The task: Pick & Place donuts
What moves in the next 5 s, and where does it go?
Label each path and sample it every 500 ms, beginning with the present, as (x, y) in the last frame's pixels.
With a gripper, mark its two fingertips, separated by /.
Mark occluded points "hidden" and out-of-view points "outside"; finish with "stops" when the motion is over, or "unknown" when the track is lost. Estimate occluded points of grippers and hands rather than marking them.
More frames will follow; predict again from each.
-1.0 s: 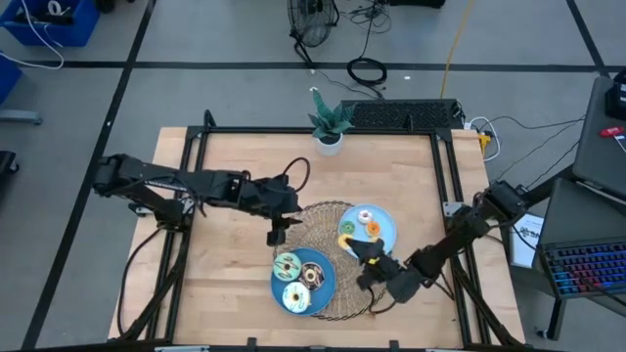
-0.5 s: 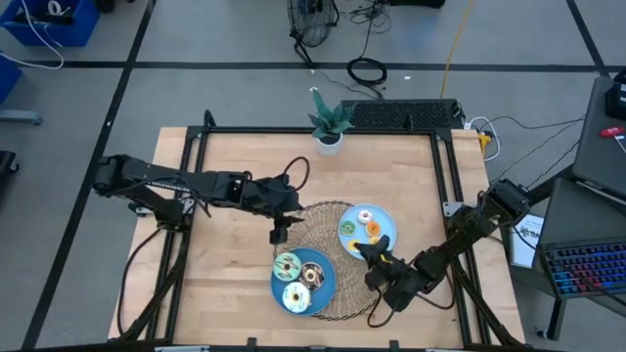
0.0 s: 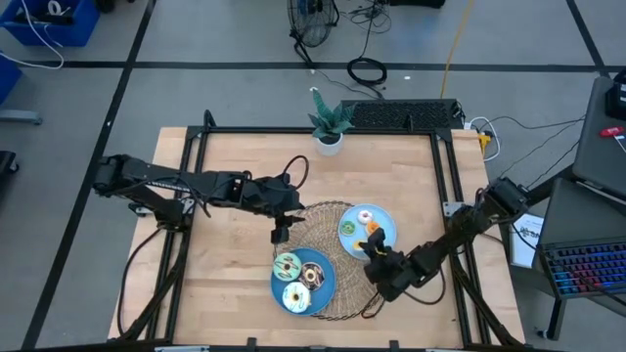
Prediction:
robot's left gripper: (306, 208)/(306, 218) (306, 208)/(306, 218) (306, 208)/(306, 218) (306, 208)/(306, 218) (305, 208)/(305, 218) (306, 208)/(306, 218) (294, 207)/(293, 217) (257, 211)/(255, 221) (243, 212)/(240, 222) stops
robot's right gripper: (360, 244)/(360, 244) (359, 239)/(359, 239) (360, 241)/(359, 238) (361, 249)/(360, 243) (361, 250)/(359, 243) (361, 261)/(360, 254) (382, 256)/(380, 249) (405, 222)/(404, 215) (415, 231)/(412, 224) (406, 241)/(403, 234) (393, 213)/(393, 207)

